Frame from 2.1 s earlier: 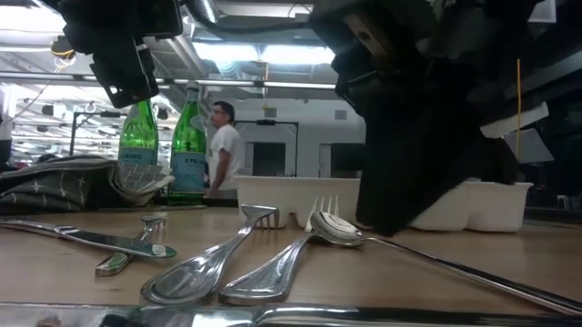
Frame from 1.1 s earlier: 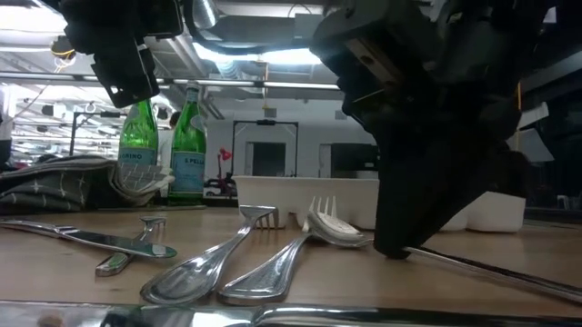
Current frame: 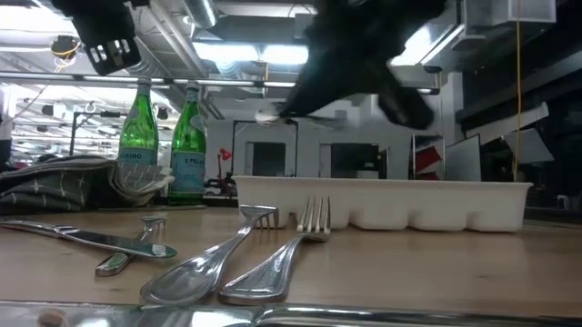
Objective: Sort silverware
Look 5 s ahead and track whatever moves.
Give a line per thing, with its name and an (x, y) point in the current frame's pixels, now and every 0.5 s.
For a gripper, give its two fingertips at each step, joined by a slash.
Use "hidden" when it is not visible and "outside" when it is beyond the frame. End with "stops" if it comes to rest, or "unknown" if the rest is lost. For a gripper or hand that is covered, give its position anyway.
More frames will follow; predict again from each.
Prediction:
long silver spoon: (298, 118) (273, 156) (261, 180) hidden hidden hidden hidden hidden hidden hidden hidden
robot's left gripper: (132, 36)/(126, 18) (135, 45)/(130, 28) (140, 48)/(136, 33) (140, 48)/(136, 33) (140, 48)/(136, 32) (137, 47)/(135, 31) (100, 25)/(95, 4) outside outside outside outside
robot's right gripper: (283, 120)/(284, 120) (277, 153)/(277, 154) (261, 181)/(262, 182) (262, 191)/(262, 192) (258, 191)/(266, 197) (255, 191)/(266, 200) (273, 184)/(284, 192) (269, 126)/(279, 137) (303, 68)/(308, 81) (333, 64)/(336, 76) (335, 66)/(338, 78)

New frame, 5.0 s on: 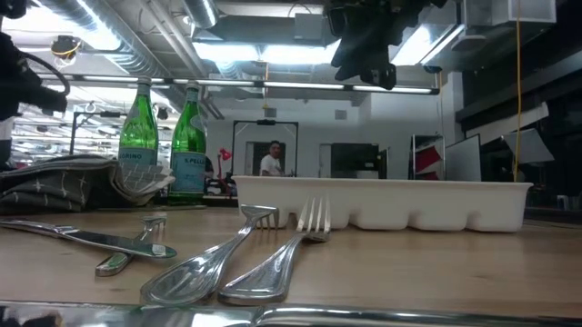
small silver fork: hidden hidden hidden hidden (95, 85) (207, 61) (278, 101) (297, 154) (298, 180) hidden hidden
robot's left gripper: outside outside outside outside (111, 130)/(111, 130) (233, 74)/(233, 73) (291, 109)/(292, 109) (310, 166)/(310, 166) (305, 190)/(306, 190) (302, 192)/(309, 186) (306, 189)/(311, 184)
robot's right gripper: (335, 66)/(338, 78) (335, 66)/(338, 78) (334, 66)/(337, 78) (334, 66)/(337, 78) (335, 65)/(338, 77) (345, 70)/(348, 82) (369, 55)/(372, 66) (370, 64)/(374, 73) stops

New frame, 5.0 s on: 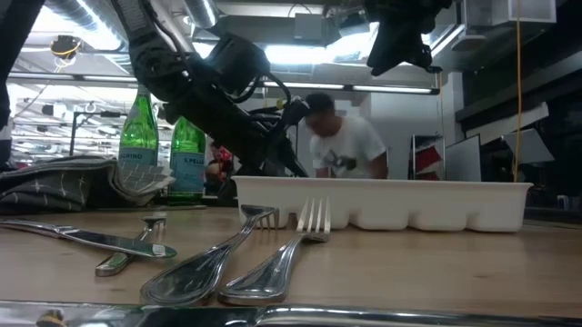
large silver fork: (282, 257) (282, 257) (282, 257) (282, 257) (282, 257) (282, 257) (282, 257) (284, 244) (291, 211) (297, 177) (291, 179)
white cutlery tray: (382, 204) (382, 204) (382, 204) (382, 204) (382, 204) (382, 204) (382, 204) (379, 204) (373, 203) (366, 203) (365, 203)
robot's left gripper: (306, 189)/(311, 184) (317, 144)/(321, 138) (314, 73)/(316, 67) (260, 67)/(261, 61) (220, 87)/(222, 80) (197, 83)/(198, 76) stops
robot's right gripper: (370, 67)/(374, 75) (385, 71)/(389, 79) (388, 39)/(391, 52) (379, 80)/(386, 94) (336, 191)/(350, 201) (322, 207)/(337, 214) (320, 200)/(335, 207) (321, 208)/(335, 214) (317, 215)/(331, 221) (317, 212)/(330, 217) (315, 226)/(317, 227)

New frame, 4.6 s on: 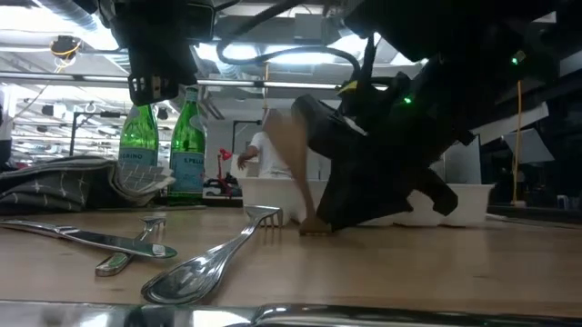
large silver fork: (298, 171) (289, 181) (279, 192) (251, 218) (242, 206) (272, 160) (312, 131) (325, 143) hidden hidden hidden
robot's left gripper: (194, 82)/(195, 74) (194, 82)/(194, 75) (194, 82)/(194, 75) (194, 82)/(194, 75) (194, 82)/(194, 75) (194, 82)/(195, 75) (197, 82)/(197, 75) (209, 91)/(210, 85) (215, 95)/(217, 90) stops
robot's right gripper: (322, 222)/(331, 225) (315, 226)/(316, 226) (304, 219)/(305, 219) (297, 205)/(297, 205) (297, 185)/(297, 185) (315, 121)/(316, 121) (319, 101)/(320, 101) (300, 121)/(300, 121) (289, 151)/(290, 151) (291, 177)/(291, 177) (299, 183)/(303, 185)

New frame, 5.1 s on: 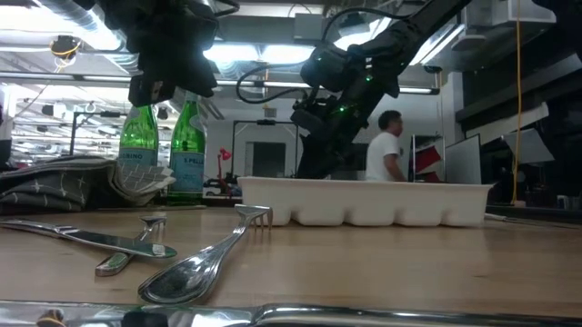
large silver fork: (211, 256) (211, 256) (211, 256) (211, 256) (211, 256) (211, 256) (208, 256) (217, 257) (263, 203) (315, 88) (349, 43)
robot's left gripper: (212, 94)/(215, 88) (207, 93)/(209, 87) (167, 100)/(169, 94) (124, 101)/(124, 94) (108, 94)/(107, 86) (108, 94)/(107, 87) (106, 94)/(104, 86) (105, 93)/(104, 86) (106, 93)/(104, 85) (141, 52)/(140, 43) (230, 1)/outside
robot's right gripper: (298, 183)/(303, 185) (305, 166)/(311, 169) (302, 105)/(312, 115) (266, 64)/(284, 83) (261, 169)/(287, 184) (239, 206)/(266, 221) (235, 204)/(262, 218) (239, 232)/(264, 243) (254, 225)/(258, 227) (287, 115)/(288, 115) (306, 39)/(306, 40)

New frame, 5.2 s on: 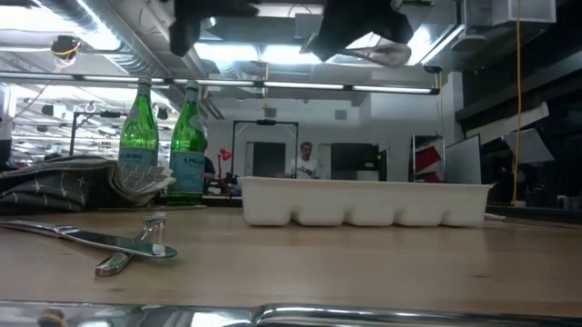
large silver fork: (359, 53) (353, 57) (333, 59) (318, 64) (291, 84) (266, 120) (282, 114) (298, 73) (311, 49) (317, 49) (321, 54)
robot's left gripper: (260, 12)/(262, 4) (272, 57)/(281, 36) (288, 15)/outside (290, 1)/outside (287, 11)/(287, 11) (272, 58)/(272, 58) (265, 57)/(265, 57) (273, 37)/(273, 37) (278, 14)/(278, 14) stops
robot's right gripper: (321, 57)/(321, 58) (317, 54)/(317, 55) (299, 34)/(300, 35) (297, 33)/(297, 34) (296, 29)/(299, 36) (291, 26)/(303, 43) (297, 33)/(309, 39) (295, 25)/(307, 28) (284, 18)/(295, 20) (283, 33)/(293, 35) (285, 40)/(291, 40)

